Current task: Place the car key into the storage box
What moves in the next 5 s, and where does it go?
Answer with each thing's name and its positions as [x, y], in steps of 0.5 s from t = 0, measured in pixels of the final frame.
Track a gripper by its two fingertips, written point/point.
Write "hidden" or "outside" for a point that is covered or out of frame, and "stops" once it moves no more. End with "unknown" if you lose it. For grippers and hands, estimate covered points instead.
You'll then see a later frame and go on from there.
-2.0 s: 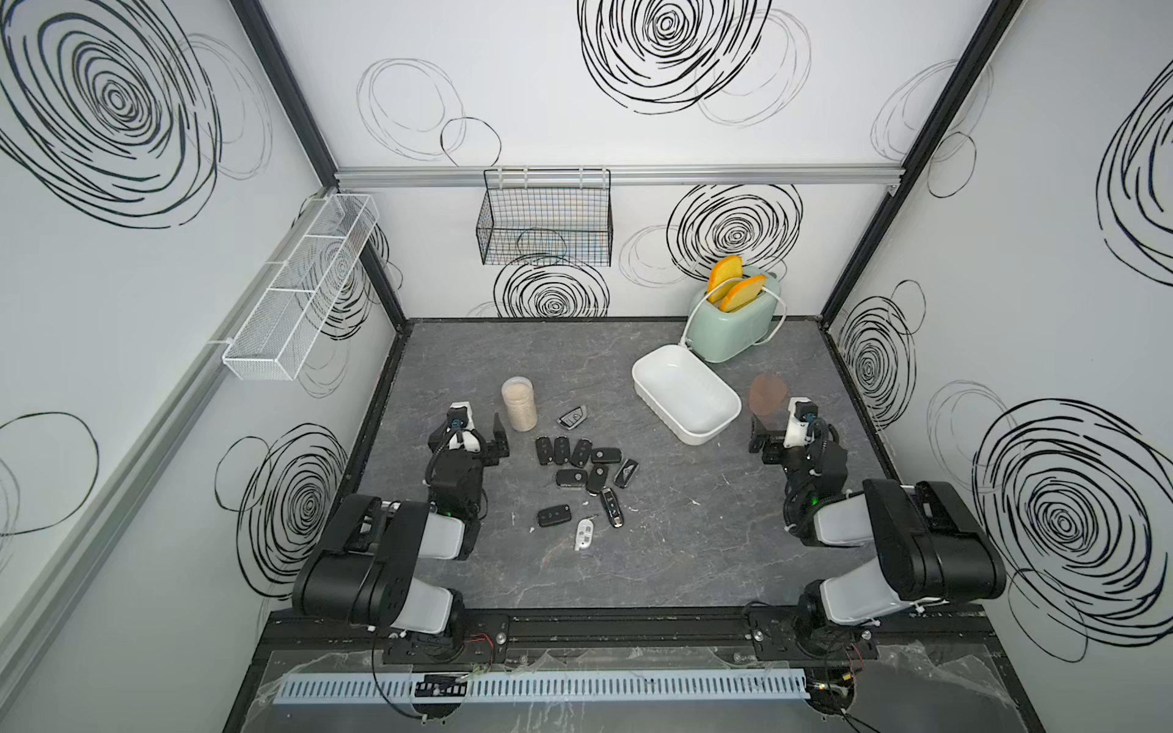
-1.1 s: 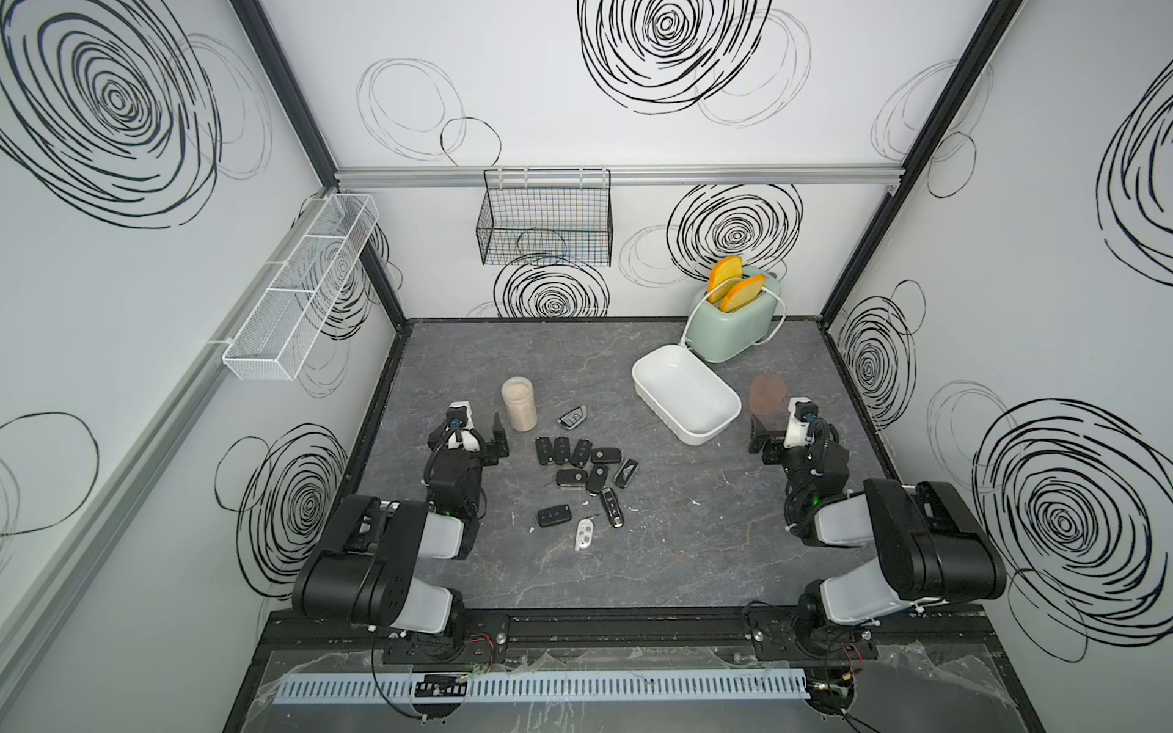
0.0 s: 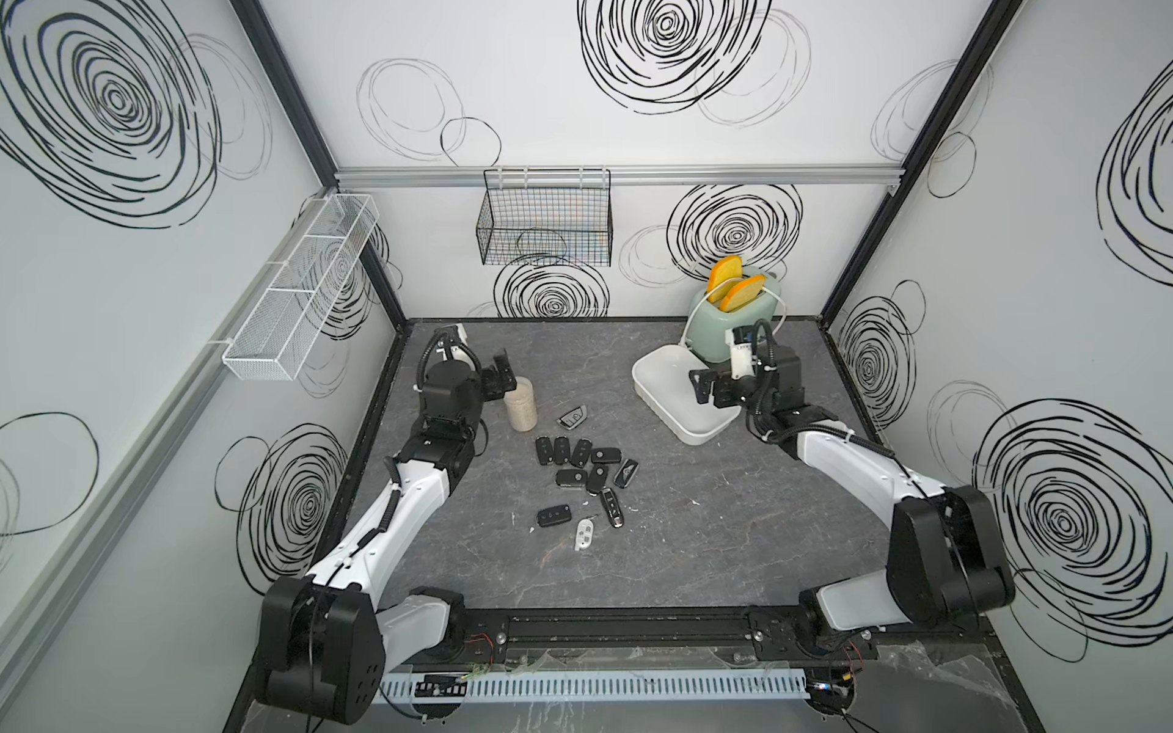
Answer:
slim black car key: [625, 473] [625, 473] [625, 473] [625, 473] [625, 473] [625, 473] [625, 473] [625, 473] [625, 473] [627, 471] [641, 428]
left gripper: [487, 366]/[506, 352] [544, 379]/[563, 361] [546, 388]/[565, 370] [546, 400]/[564, 382] [546, 413]/[563, 394] [552, 449]/[568, 425] [555, 467]/[568, 443] [555, 467]/[568, 443] [555, 467]/[568, 443] [555, 467]/[568, 443] [566, 452]/[580, 427]
right gripper: [691, 374]/[707, 392] [656, 394]/[673, 412] [660, 409]/[671, 425] [643, 422]/[653, 441] [626, 436]/[635, 458] [609, 460]/[621, 484] [614, 467]/[627, 489] [618, 465]/[629, 482] [619, 465]/[627, 480] [619, 464]/[629, 478] [635, 421]/[642, 436]

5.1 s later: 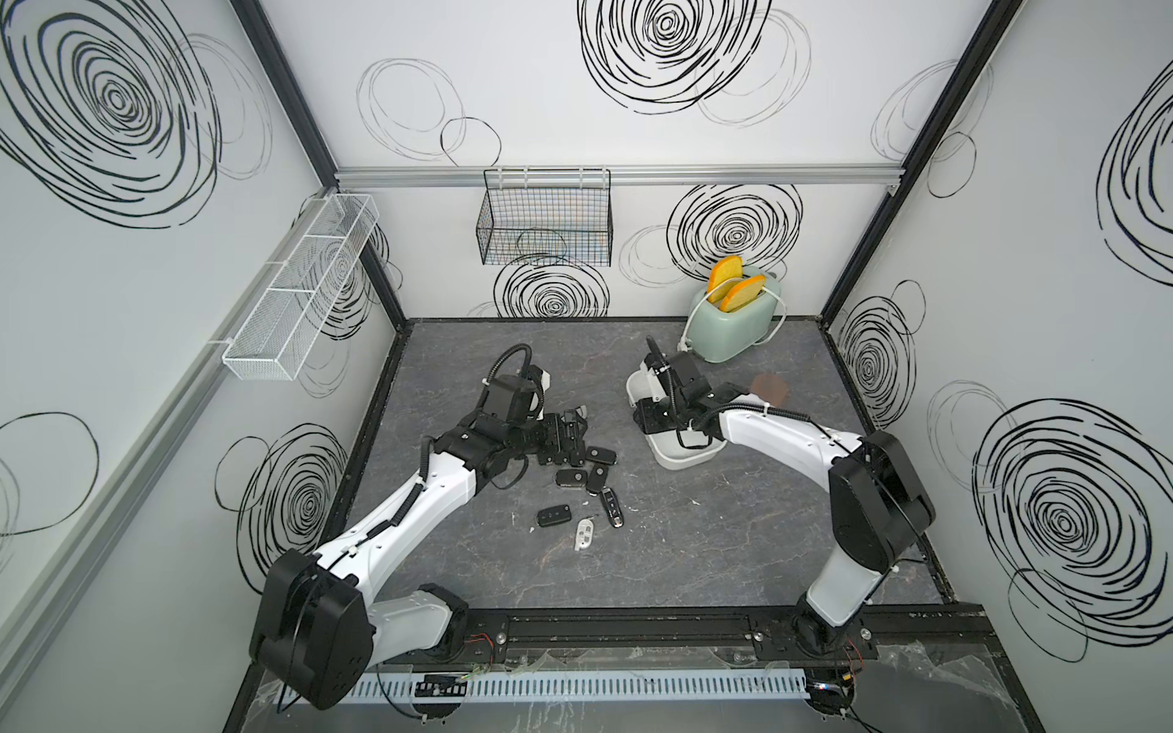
slim black car key: [643, 420] [678, 387] stops
left gripper: [568, 449]/[583, 423] [575, 451]/[592, 427] [577, 450]/[593, 427] [581, 449]/[598, 427] [583, 449]/[599, 426] [585, 449]/[599, 425] [588, 428]/[604, 406] [577, 423]/[599, 407] [568, 425]/[591, 412] stops
right gripper: [638, 412]/[645, 427] [673, 379]/[682, 394] [668, 384]/[677, 398] [665, 387]/[673, 401] [663, 382]/[673, 404] [671, 379]/[682, 401] [683, 411]/[700, 438] [683, 434]/[704, 462] stops

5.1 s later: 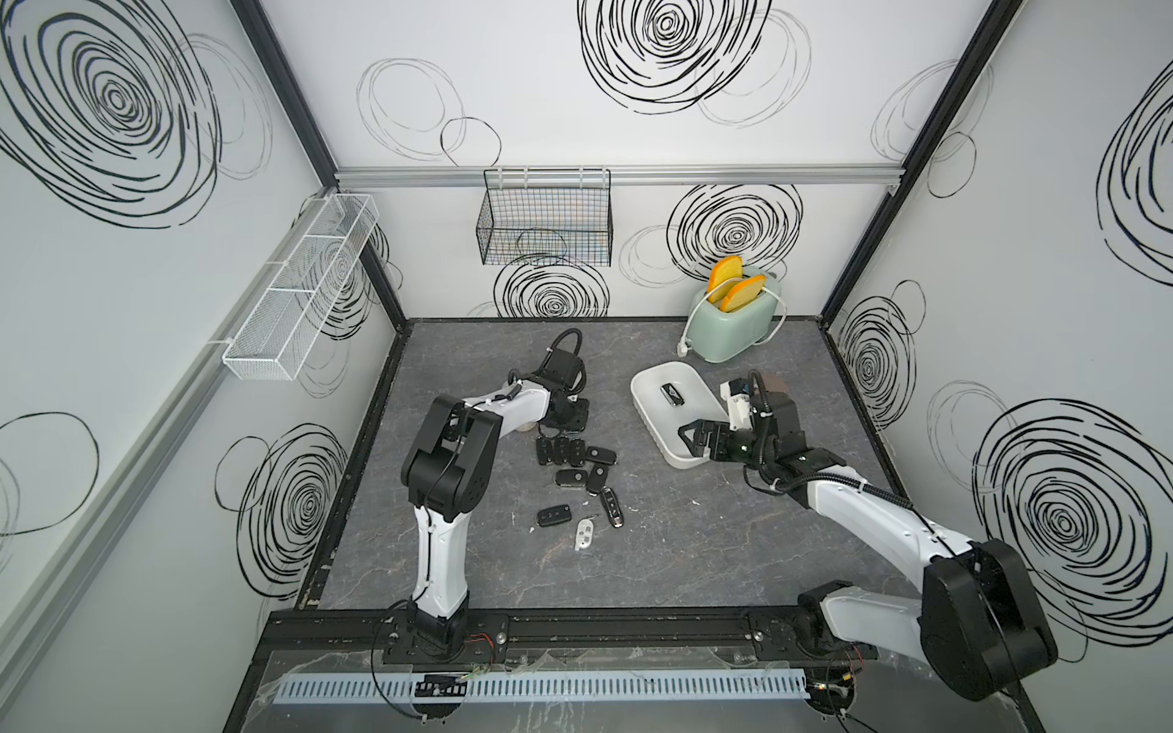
white storage box: [682, 414] [682, 414] [677, 415] [666, 415] [656, 414] stops
silver and black car key: [574, 418] [599, 407] [600, 406] [608, 400] [638, 395] hidden hidden hidden [642, 403] stops
left gripper: [570, 425]/[583, 412] [596, 414]/[609, 401] [598, 413]/[610, 400] [607, 407]/[618, 394] [636, 404]/[649, 390] [651, 408]/[664, 394] [650, 409]/[665, 396] [645, 410]/[664, 397] [645, 407]/[670, 389] [603, 428]/[624, 407] [555, 458]/[572, 436]
right gripper: [678, 429]/[697, 454] [704, 398]/[713, 418] [685, 405]/[697, 423] [666, 414]/[682, 429] [674, 408]/[692, 426] [691, 404]/[707, 428] [696, 409]/[713, 435] [694, 411]/[712, 437] [683, 421]/[701, 448] [649, 463]/[666, 491] [616, 500]/[632, 529]

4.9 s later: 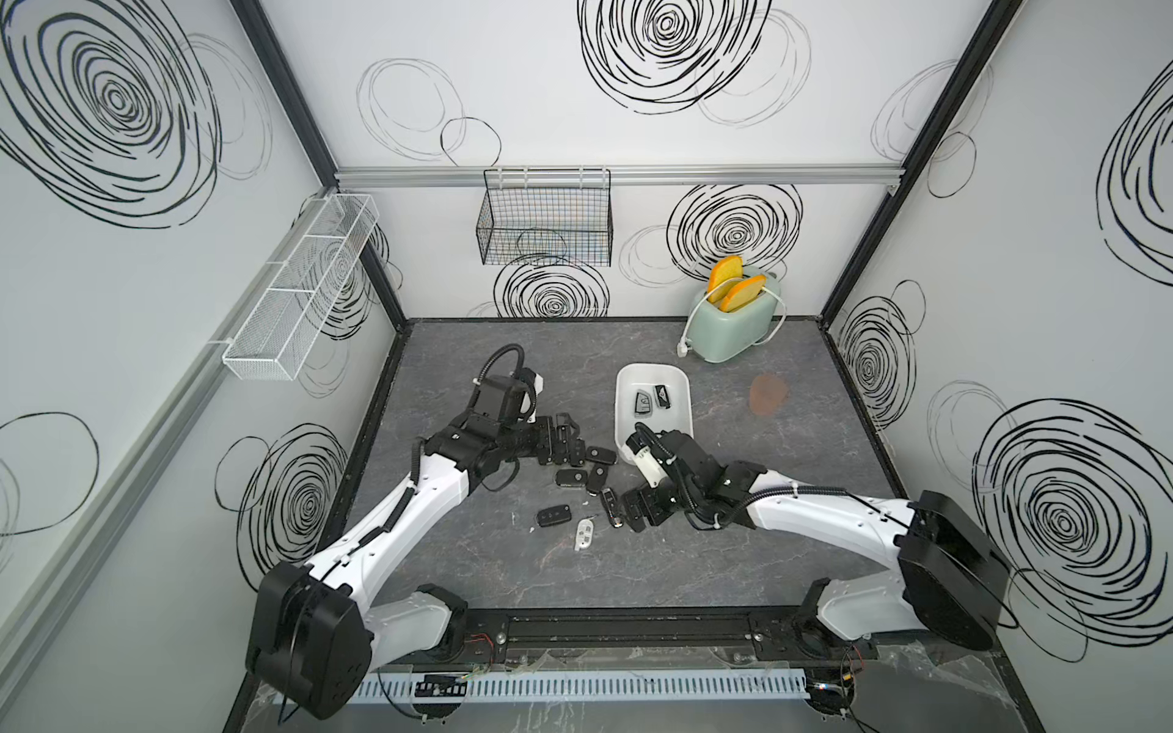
long black car key with silver buttons: [612, 508] [612, 508] [612, 508] [610, 508] [630, 482] [654, 442] [661, 423] stops
left gripper: [559, 451]/[577, 429] [537, 486]/[552, 465] [537, 487]/[552, 469] [535, 487]/[550, 469] [546, 482]/[562, 461] [561, 477]/[578, 454] [567, 476]/[584, 453] [568, 476]/[585, 453] [568, 476]/[585, 453] [564, 484]/[581, 459] [561, 504]/[580, 479]
right gripper: [619, 500]/[636, 530] [603, 498]/[618, 526] [599, 504]/[614, 524] [603, 508]/[616, 517] [623, 479]/[636, 490] [648, 438]/[659, 448] [655, 419]/[667, 429] [651, 414]/[663, 423] [650, 412]/[667, 426] [643, 399]/[656, 420] [637, 411]/[649, 435]

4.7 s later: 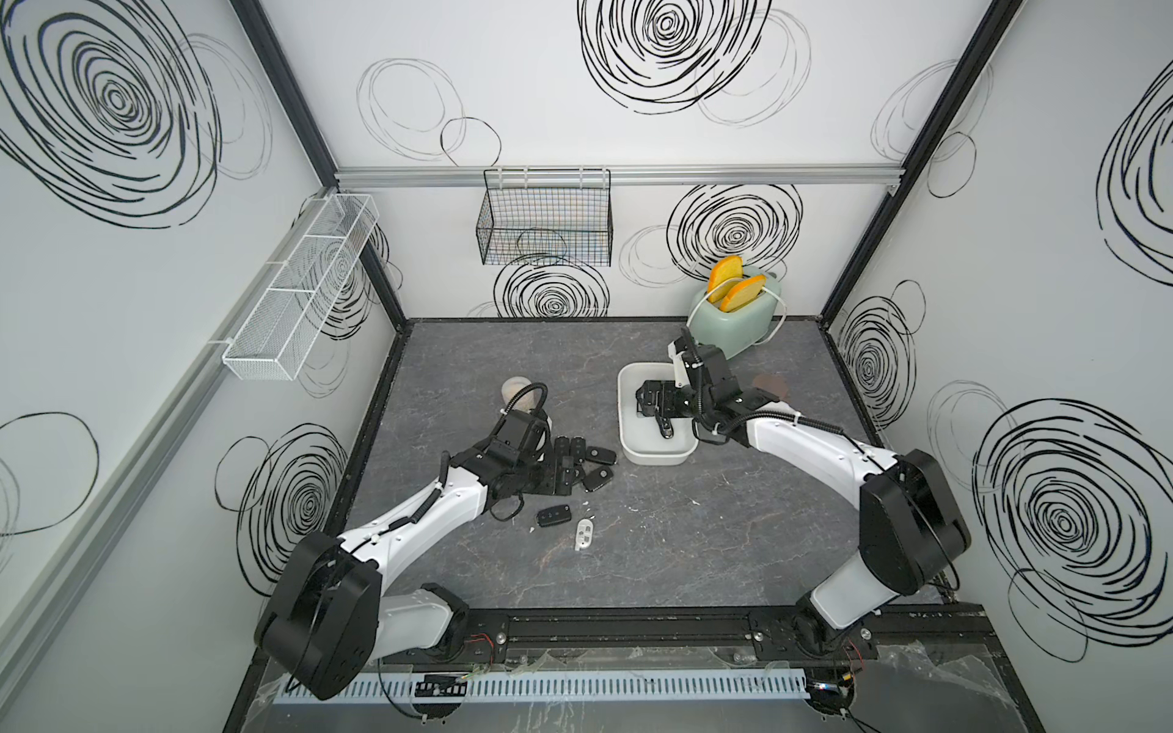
left gripper: [561, 489]/[577, 464] [561, 517]/[583, 493] [577, 555]/[601, 531] [580, 551]/[600, 532] [584, 547]/[600, 533] [588, 519]/[603, 506] [607, 460]/[621, 448] [641, 419]/[653, 408] [652, 434]/[665, 422] [647, 436]/[662, 425] [637, 437]/[664, 426]
right gripper: [638, 390]/[645, 414] [636, 429]/[653, 453] [645, 442]/[663, 469] [648, 445]/[666, 472] [650, 448]/[668, 475] [654, 448]/[673, 474] [662, 443]/[681, 469] [673, 440]/[690, 466] [680, 442]/[698, 467] stops

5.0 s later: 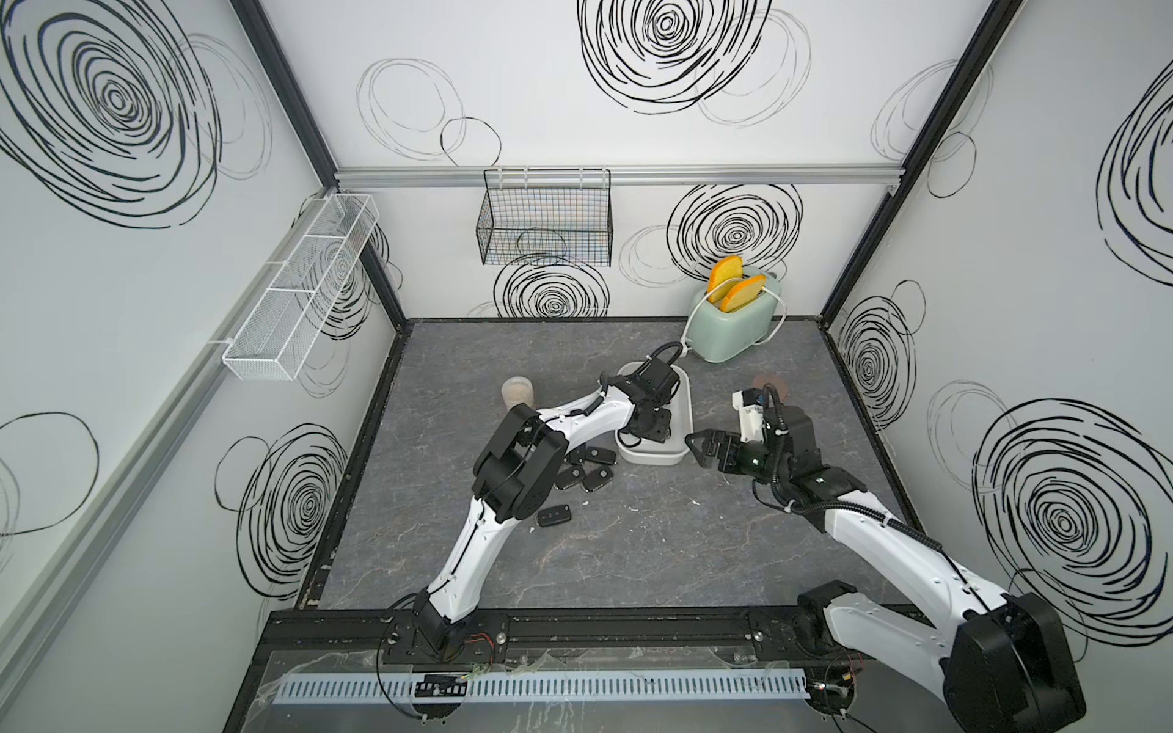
wide black car key: [554, 515] [554, 515] [554, 515] [554, 515] [554, 515] [554, 515] [556, 518] [559, 522] [568, 517] [594, 481] [630, 429]
left gripper: [640, 438]/[667, 427] [603, 427]/[625, 406] [563, 458]/[585, 432] [563, 509]/[588, 486] [552, 528]/[585, 530] [544, 522]/[577, 524] [547, 522]/[574, 525] [550, 522]/[570, 526] [559, 515]/[578, 519] [585, 482]/[604, 484] [623, 431]/[642, 429]

